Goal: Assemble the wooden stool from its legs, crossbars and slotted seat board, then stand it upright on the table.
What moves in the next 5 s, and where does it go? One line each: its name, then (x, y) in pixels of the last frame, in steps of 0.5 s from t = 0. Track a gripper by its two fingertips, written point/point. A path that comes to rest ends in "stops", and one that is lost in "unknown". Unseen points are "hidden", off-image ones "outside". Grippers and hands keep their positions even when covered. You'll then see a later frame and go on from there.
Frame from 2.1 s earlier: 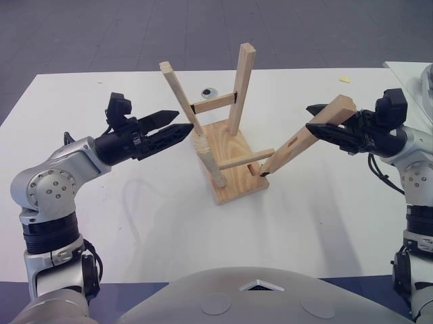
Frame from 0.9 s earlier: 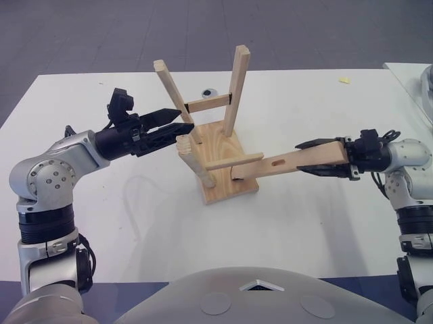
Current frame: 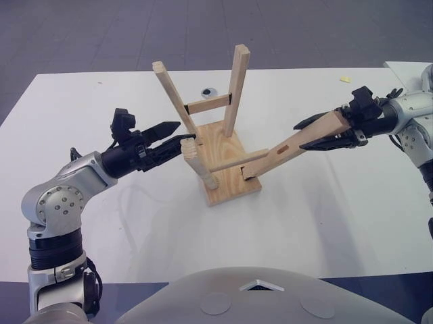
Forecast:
wooden stool frame: (215, 140) (215, 140) (216, 140) (216, 142) (217, 147) (214, 153) (209, 159) (206, 166) (204, 168) stops
slotted wooden leg: (294, 146) (292, 142) (289, 139) (290, 141) (290, 146) (290, 152) (289, 157) (286, 161) (283, 161) (278, 160) (271, 159)
left gripper: (181, 123)/(196, 135) (181, 127)/(196, 138) (180, 131)/(194, 142) (182, 133)/(197, 143) (183, 134)/(201, 144) (183, 134)/(201, 144) (184, 134)/(201, 144) (183, 136)/(200, 145) (180, 138)/(198, 145) (179, 140)/(198, 144) (181, 142)/(199, 145)
right gripper: (293, 128)/(299, 146) (288, 124)/(295, 142) (283, 122)/(292, 140) (282, 125)/(292, 143) (282, 130)/(292, 149) (282, 138)/(294, 158) (281, 144)/(293, 164) (276, 149)/(289, 169) (271, 150)/(286, 170) (266, 150)/(281, 169) (258, 149)/(273, 167)

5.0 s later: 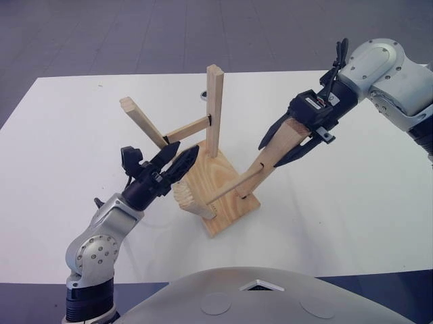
wooden stool frame: (202, 167) (202, 167) (199, 166) (187, 160) (178, 156) (164, 149) (176, 147) (197, 132) (197, 132) (224, 124) (243, 114)
slotted wooden leg: (271, 159) (270, 161) (266, 164) (245, 164) (232, 167) (204, 165) (218, 158) (241, 142) (240, 142) (270, 130) (287, 114)
left gripper: (181, 142)/(199, 145) (183, 143)/(202, 147) (183, 142)/(201, 146) (174, 131)/(193, 134) (138, 99)/(162, 98) (59, 90)/(98, 79) (78, 171)/(125, 162) (103, 136)/(146, 128) (54, 163)/(102, 145) (152, 125)/(192, 129) (171, 97)/(207, 108)
right gripper: (258, 149)/(273, 167) (255, 153)/(270, 171) (251, 156)/(264, 175) (234, 153)/(239, 177) (251, 149)/(241, 183) (271, 149)/(252, 163) (293, 134)/(261, 141) (281, 128)/(251, 138) (340, 133)/(301, 133) (308, 114)/(277, 122) (316, 95)/(289, 111)

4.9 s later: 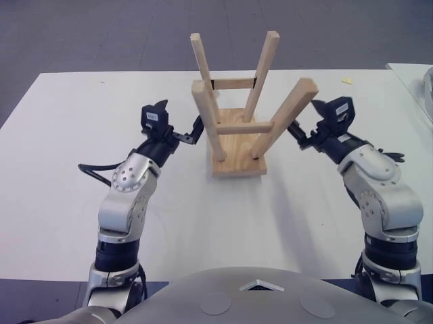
wooden stool frame: (239, 115) (245, 116) (238, 125) (238, 125) (236, 124) (235, 124) (234, 122) (232, 121) (227, 122) (224, 116) (211, 118)
slotted wooden leg: (283, 119) (290, 115) (281, 136) (281, 136) (280, 136) (277, 136) (275, 134) (273, 135) (265, 137) (254, 131) (216, 140)
left gripper: (168, 100)/(204, 110) (175, 103)/(211, 115) (164, 134)/(197, 143) (143, 121)/(173, 124) (202, 14)/(240, 16) (220, 68)/(251, 76) (202, 58)/(235, 59) outside (172, 45)/(200, 33) (84, 20)/(107, 6) (104, 49)/(129, 33)
right gripper: (311, 100)/(284, 116) (315, 101)/(288, 117) (299, 132)/(275, 146) (326, 95)/(300, 106) (322, 12)/(290, 12) (284, 58)/(259, 62) (286, 56)/(260, 63) outside (299, 78)/(275, 75) (295, 109)/(272, 111) (234, 127)/(218, 150)

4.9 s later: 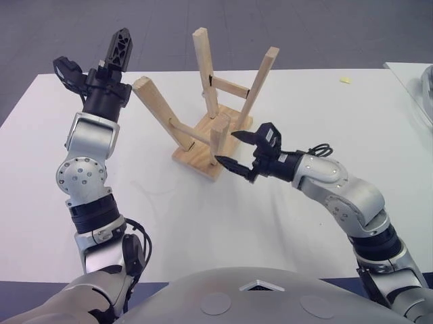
wooden stool frame: (211, 117) (211, 122) (211, 128) (211, 133) (211, 138) (210, 141) (211, 141) (215, 142) (215, 142) (217, 142) (225, 136)
slotted wooden leg: (218, 138) (208, 147) (199, 156) (191, 163) (185, 168) (176, 167) (156, 148) (163, 155) (164, 155) (166, 153) (174, 147)
left gripper: (101, 46)/(126, 28) (113, 60)/(141, 53) (124, 74)/(156, 79) (130, 97)/(162, 109) (129, 133)/(158, 147) (133, 157)/(159, 173) (157, 136)/(182, 153) (159, 133)/(184, 151) (135, 147)/(157, 174) (149, 151)/(172, 178) (157, 144)/(181, 172)
right gripper: (231, 133)/(214, 157) (245, 101)/(231, 122) (259, 69)/(248, 88) (267, 64)/(257, 81) (266, 99)/(256, 116) (265, 132)/(255, 149) (266, 149)/(259, 170) (274, 147)/(264, 167) (276, 151)/(265, 172) (278, 159)/(267, 181) (280, 153)/(268, 174)

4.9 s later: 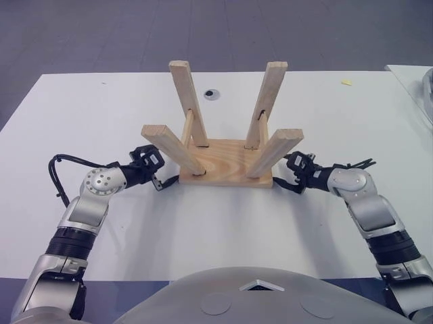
wooden stool frame: (226, 138) (221, 129) (219, 133) (218, 136) (216, 136) (216, 136) (227, 97) (232, 116) (229, 127) (231, 130) (240, 130)
slotted wooden leg: (174, 149) (173, 140) (169, 145) (168, 149) (167, 151) (165, 147) (176, 74) (187, 88) (188, 100) (191, 102) (201, 102)
left gripper: (158, 147)/(181, 175) (154, 132)/(181, 160) (190, 138)/(200, 169) (193, 146)/(200, 175) (189, 154)/(195, 179) (188, 161)/(193, 173) (192, 117)/(198, 126) (202, 131)/(206, 127) (207, 137)/(219, 129) (205, 136)/(220, 133) (193, 138)/(203, 148)
right gripper: (281, 157)/(269, 178) (275, 140)/(262, 161) (269, 138)/(262, 161) (266, 153)/(259, 176) (258, 150)/(252, 170) (254, 158)/(248, 168) (265, 116)/(260, 122) (265, 114)/(262, 112) (262, 119)/(258, 116) (269, 126)/(265, 127) (292, 139)/(289, 148)

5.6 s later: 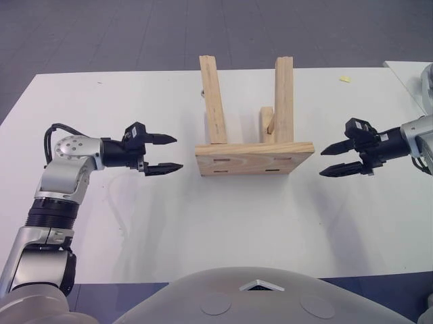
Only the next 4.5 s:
wooden stool frame: (251, 131) (252, 131) (250, 131) (249, 100) (239, 56) (249, 56) (242, 65) (250, 66) stops
slotted wooden leg: (213, 101) (214, 101) (212, 101) (215, 61) (210, 30) (228, 44) (223, 55) (230, 56) stops
left gripper: (178, 140)/(183, 166) (202, 142)/(206, 169) (205, 153)/(206, 165) (198, 105)/(200, 112) (185, 28)/(189, 20) (175, 63)/(179, 50) (177, 67)/(183, 55) (123, 70)/(133, 58) (112, 0)/(144, 0) (130, 53)/(159, 60)
right gripper: (320, 154)/(319, 173) (298, 150)/(292, 170) (291, 147)/(286, 163) (291, 113)/(286, 121) (291, 27)/(287, 20) (302, 30)/(301, 19) (301, 49)/(295, 33) (314, 57)/(303, 36) (382, 0)/(359, 0) (326, 80)/(299, 82)

